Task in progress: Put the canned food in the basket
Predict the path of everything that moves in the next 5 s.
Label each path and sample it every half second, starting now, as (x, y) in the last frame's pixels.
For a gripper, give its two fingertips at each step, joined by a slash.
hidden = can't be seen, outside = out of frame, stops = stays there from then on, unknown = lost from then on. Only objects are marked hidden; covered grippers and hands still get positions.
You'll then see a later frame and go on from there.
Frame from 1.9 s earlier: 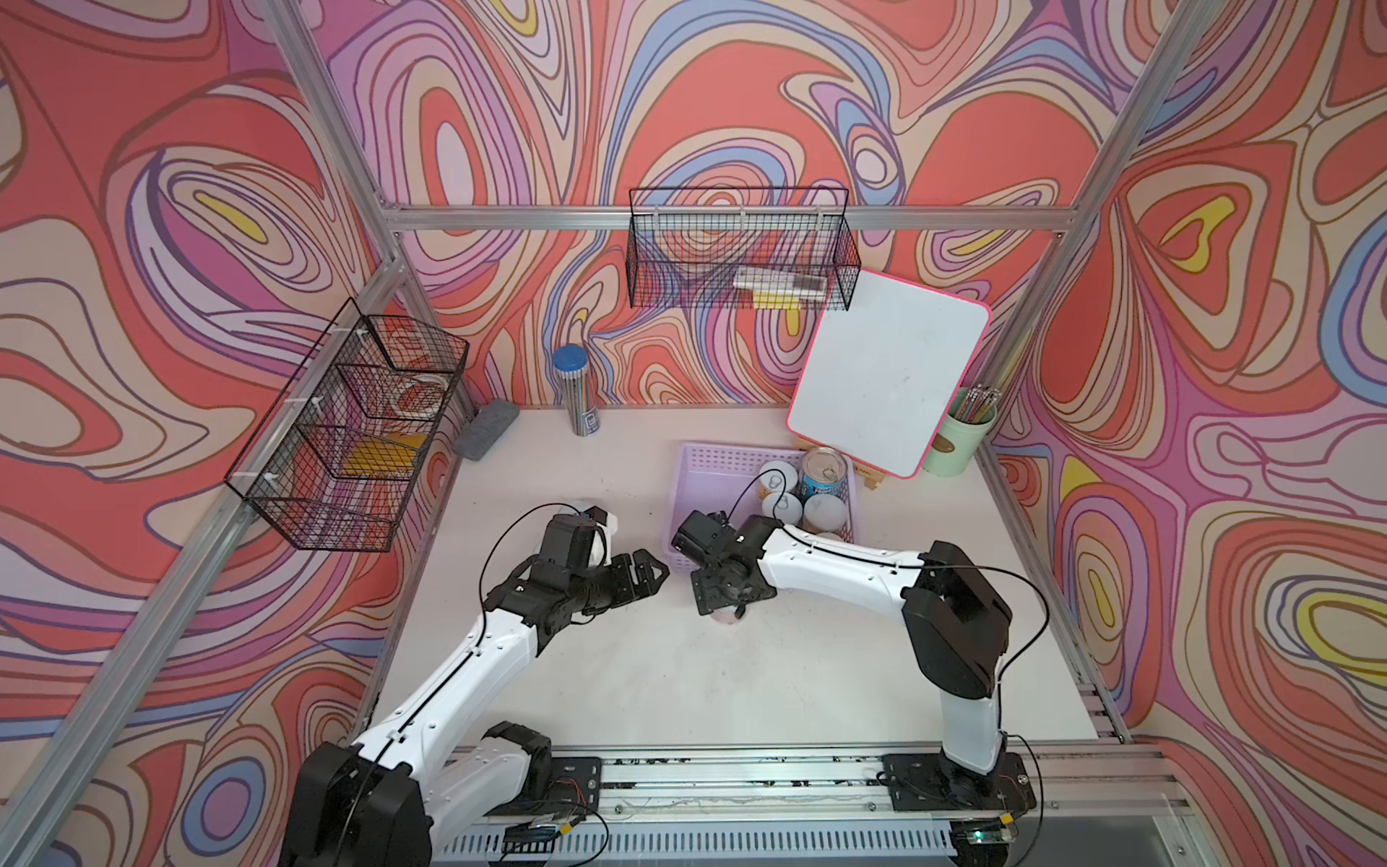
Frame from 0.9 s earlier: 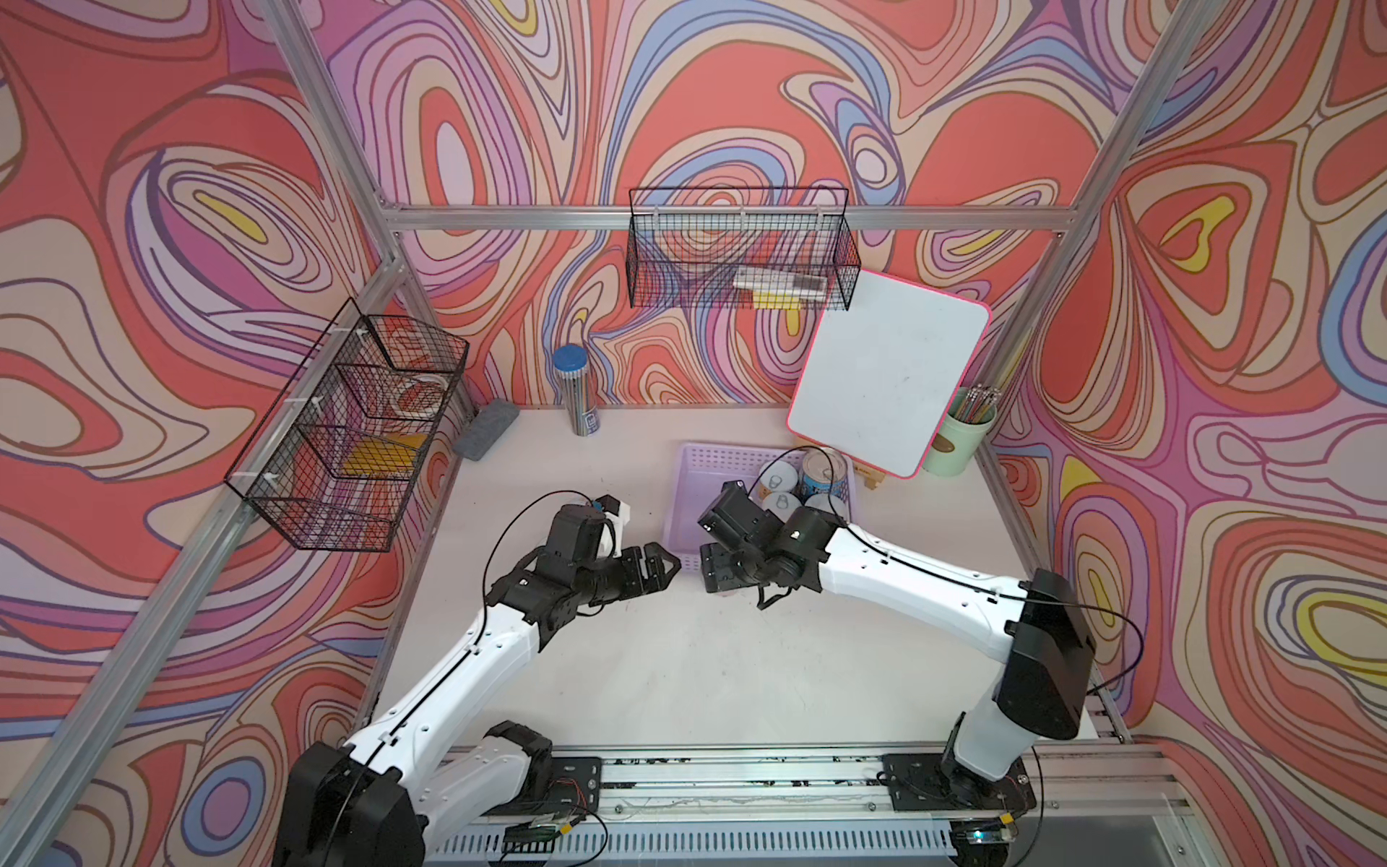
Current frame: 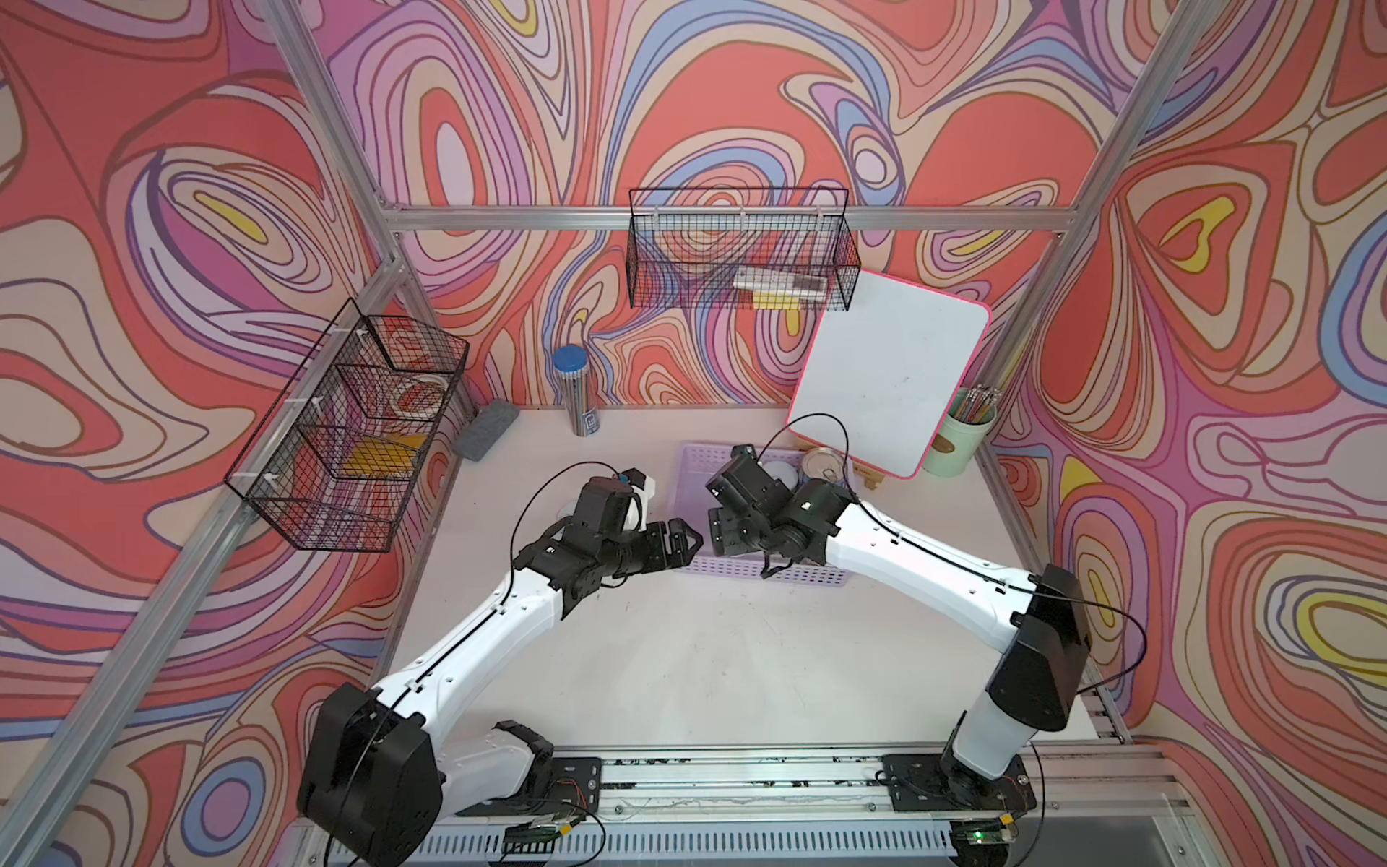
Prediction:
pink can with silver lid: hidden (741, 531) (741, 538) (752, 542) (766, 545) (777, 547) stops
robot's left gripper: (662, 550)/(701, 541) (669, 516)/(708, 510) (661, 532)/(702, 527) (661, 547)/(702, 544) (668, 545)/(709, 543) (674, 551)/(715, 550) (677, 554)/(717, 554) (678, 553)/(719, 552) (679, 553)/(720, 552) (666, 556)/(708, 554) (637, 541)/(681, 535)
robot's right gripper: (717, 528)/(763, 521) (723, 519)/(767, 514) (725, 527)/(768, 525) (730, 535)/(771, 533) (745, 547)/(787, 546) (761, 548)/(803, 548) (763, 548)/(805, 548) (763, 548)/(806, 548) (761, 548)/(808, 548) (761, 535)/(809, 537) (742, 522)/(789, 525)

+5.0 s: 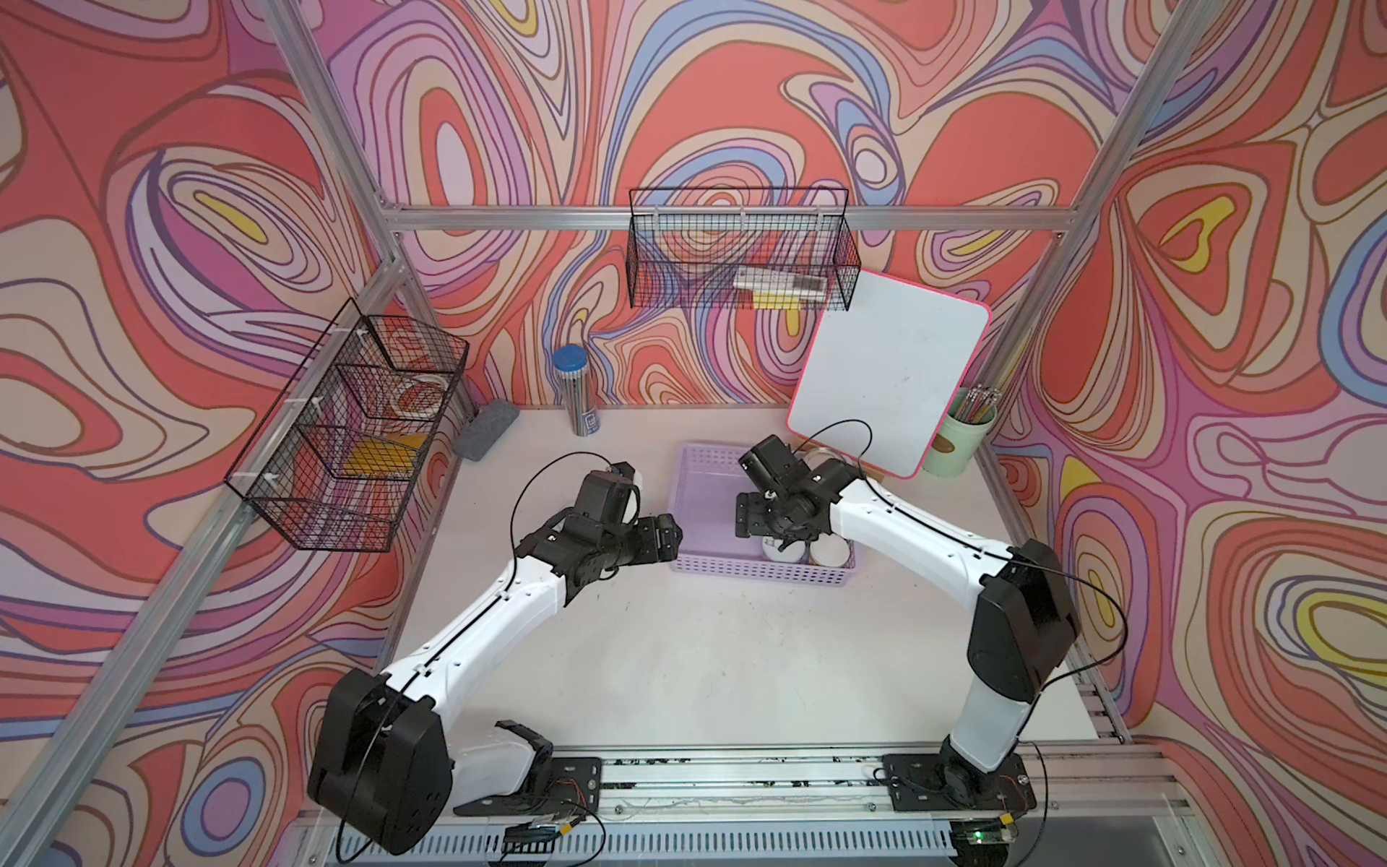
pink can with silver lid: hidden hidden hidden (561, 566) (561, 566) (561, 566) (561, 566) (561, 566) (557, 570) (576, 561) (603, 554)
robot's left gripper: (637, 541)/(681, 535) (592, 558)/(640, 546) (542, 571)/(597, 554) (532, 568)/(587, 551) (530, 565)/(583, 547) (534, 568)/(582, 551) (530, 563)/(577, 547) (533, 562)/(575, 547) (532, 568)/(573, 553) (548, 559)/(591, 548) (574, 548)/(619, 543)
robot's right gripper: (742, 522)/(789, 525) (689, 520)/(738, 518) (667, 515)/(716, 508) (648, 508)/(691, 491) (648, 517)/(690, 499) (647, 519)/(690, 500) (647, 523)/(690, 505) (647, 525)/(689, 509) (651, 522)/(694, 506) (657, 513)/(699, 497) (666, 516)/(709, 498)

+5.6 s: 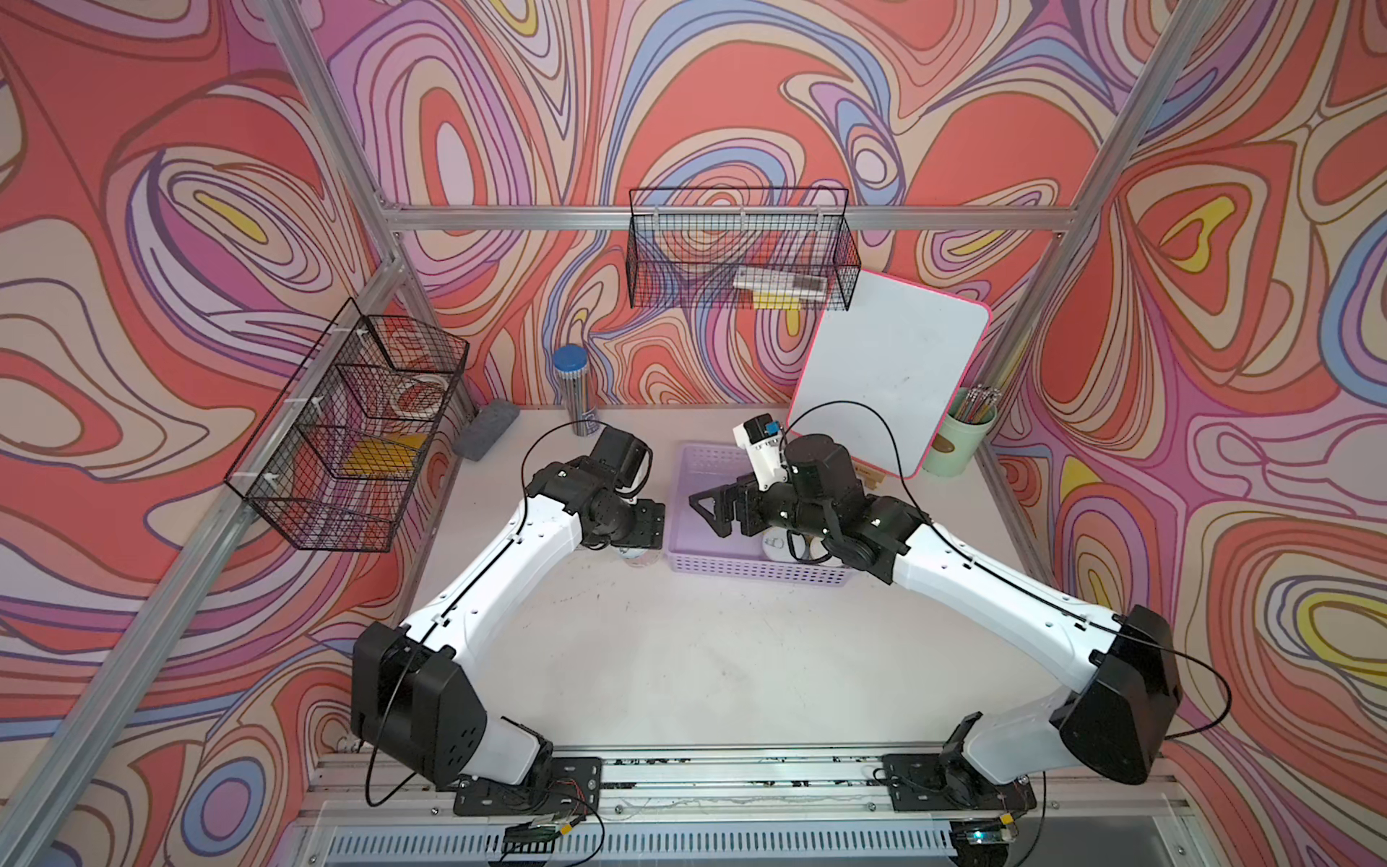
pink can with silver lid: (635, 544) (670, 533) (698, 516) (715, 497) (726, 486) (732, 482) stops
robot's left gripper: (614, 533)/(659, 534) (648, 523)/(692, 529) (680, 503)/(721, 510) (701, 487)/(740, 495) (713, 473)/(750, 480) (717, 470)/(754, 475) (720, 473)/(757, 477) (721, 470)/(760, 474) (718, 468)/(761, 471) (723, 467)/(766, 470) (714, 460)/(761, 462)
robot's right gripper: (693, 500)/(737, 483) (718, 495)/(763, 483) (748, 501)/(794, 491) (771, 497)/(817, 485) stops

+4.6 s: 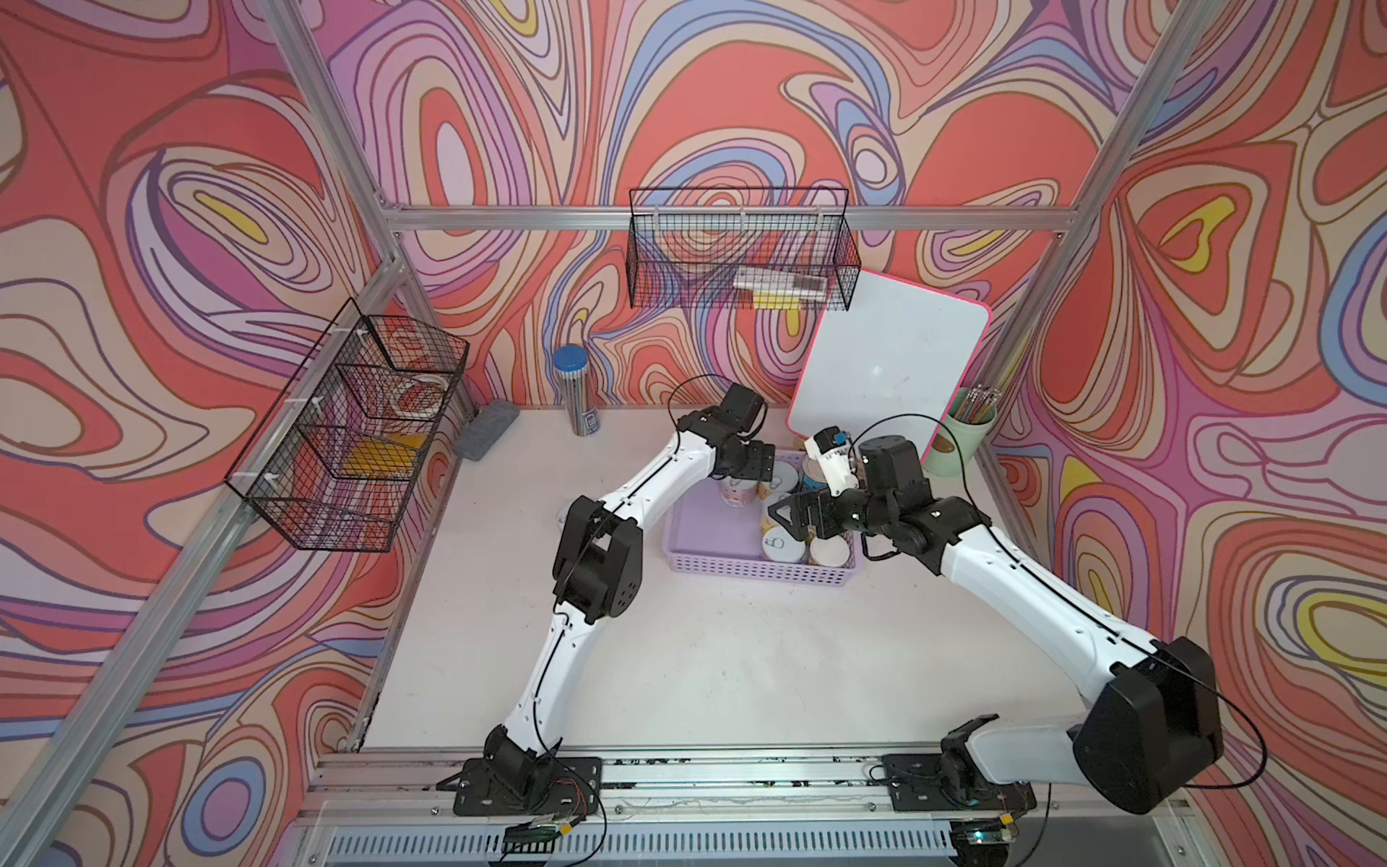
robot's left gripper: (724, 466)/(768, 469) (709, 464)/(756, 467) (669, 481)/(718, 483) (615, 502)/(665, 500) (575, 516)/(627, 509) (555, 519)/(608, 506) (552, 529)/(603, 516) stops
robot's right gripper: (772, 510)/(814, 496) (774, 500)/(818, 490) (757, 502)/(800, 493) (710, 509)/(754, 496) (670, 516)/(713, 499) (640, 531)/(685, 508) (638, 544)/(685, 517) stops

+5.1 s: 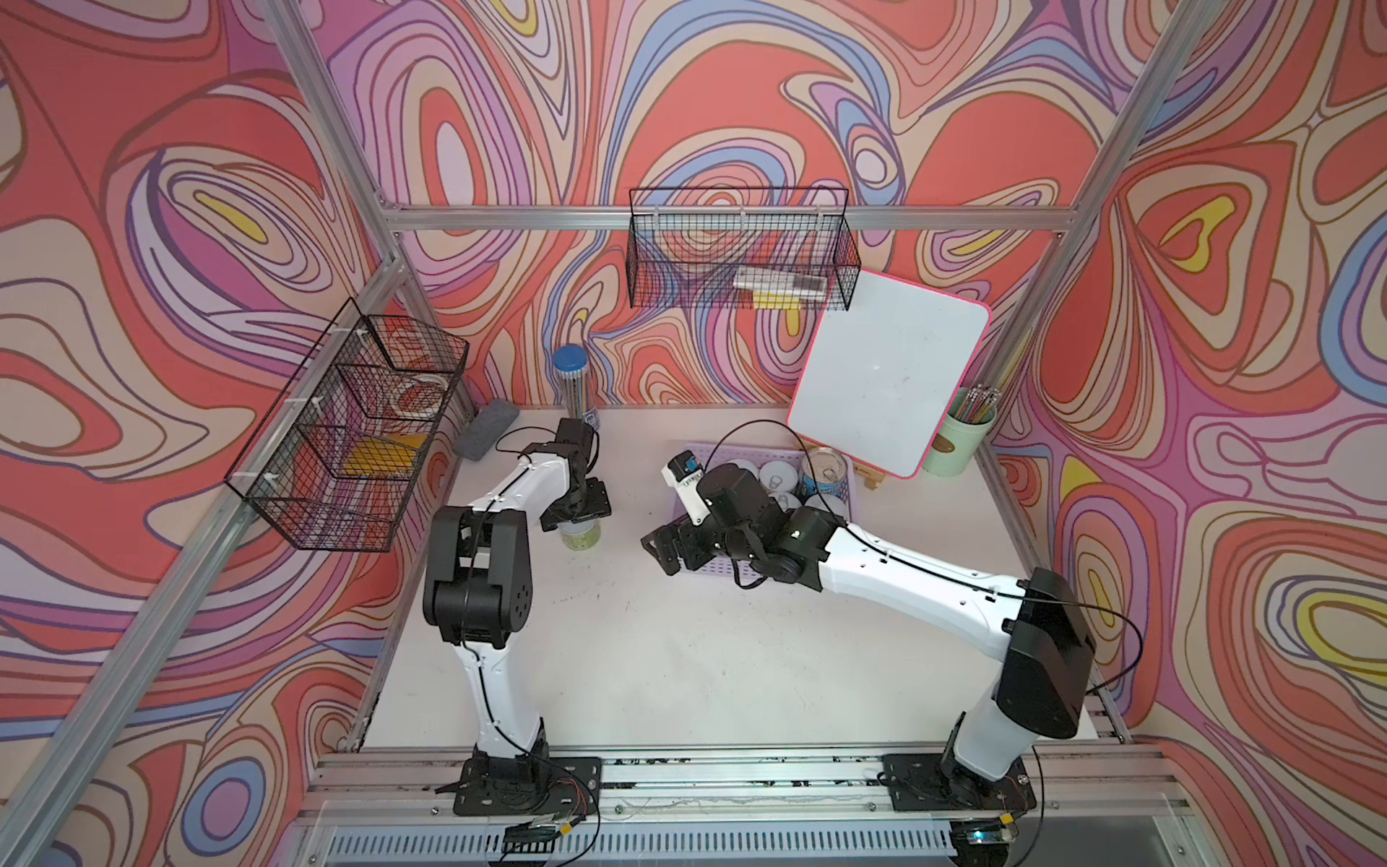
green can with silver lid: (579, 522) (582, 529) (605, 531) (629, 524) (655, 515) (687, 508) (705, 507) (717, 507) (727, 508) (735, 512) (740, 512)
robot's left gripper: (559, 524)/(597, 513) (561, 533)/(600, 522) (584, 525)/(625, 520) (610, 519)/(651, 519) (636, 504)/(678, 507) (671, 496)/(712, 501) (692, 500)/(731, 506) (699, 498)/(739, 500) (707, 503)/(745, 503) (716, 505)/(754, 503) (722, 504)/(760, 501)
robot's right gripper: (645, 542)/(692, 514) (646, 542)/(693, 513) (648, 545)/(693, 511) (662, 532)/(705, 497) (705, 519)/(749, 493) (729, 513)/(772, 494) (764, 503)/(807, 494) (772, 498)/(814, 493) (789, 494)/(832, 494) stops

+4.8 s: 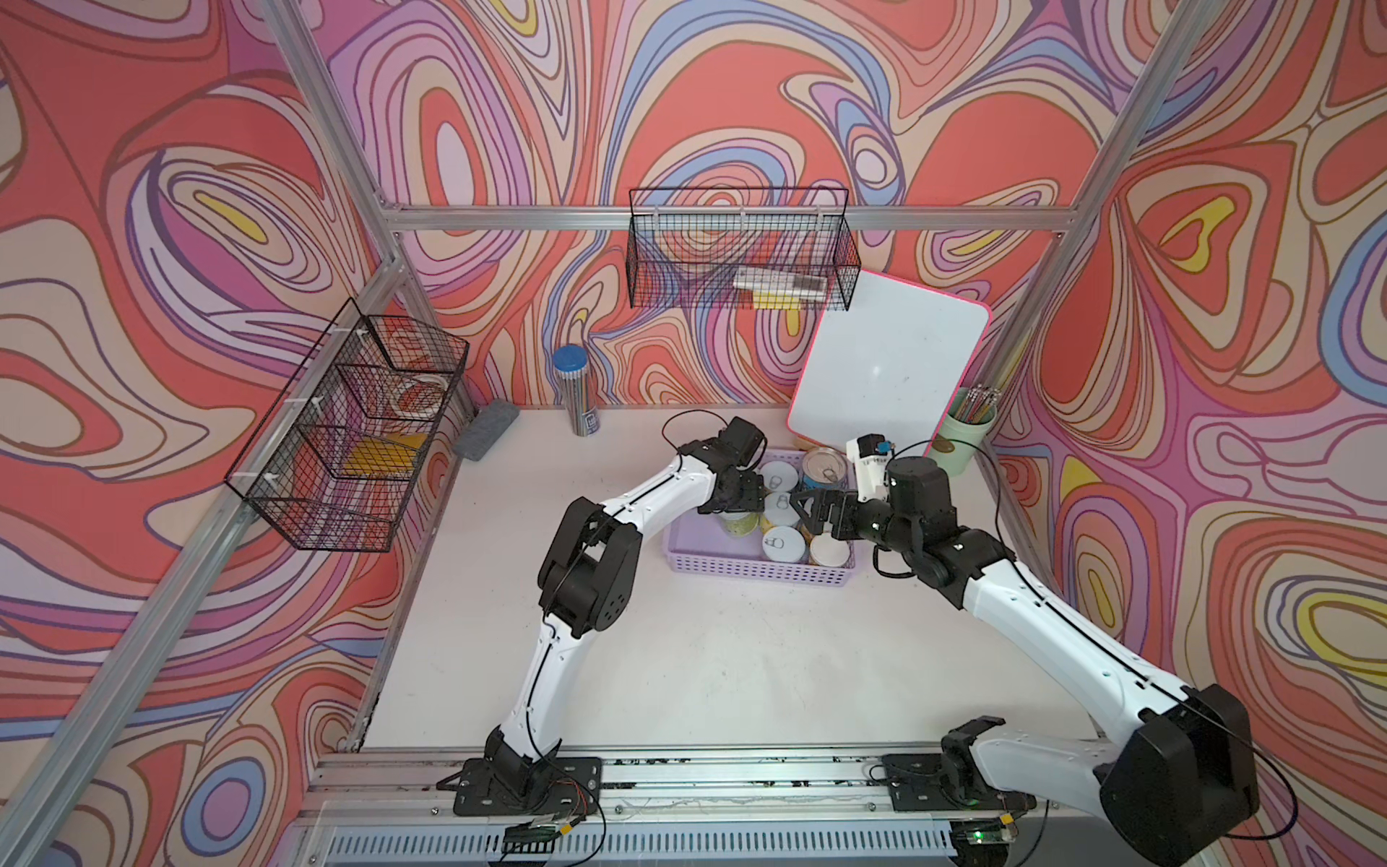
robot's left gripper: (720, 504)/(758, 502) (723, 504)/(760, 501) (725, 498)/(767, 494) (727, 498)/(767, 494) (723, 498)/(766, 494) (701, 480)/(750, 477) (674, 501)/(727, 504) (646, 531)/(700, 537) (604, 544)/(661, 553) (553, 539)/(610, 544) (531, 547)/(586, 551)
robot's right gripper: (793, 499)/(837, 500) (794, 503)/(838, 504) (794, 503)/(838, 504) (794, 504)/(838, 505) (786, 509)/(827, 510) (778, 509)/(817, 510) (764, 519)/(805, 516) (768, 529)/(814, 519) (814, 536)/(870, 528) (873, 507)/(934, 511) (869, 517)/(924, 519)

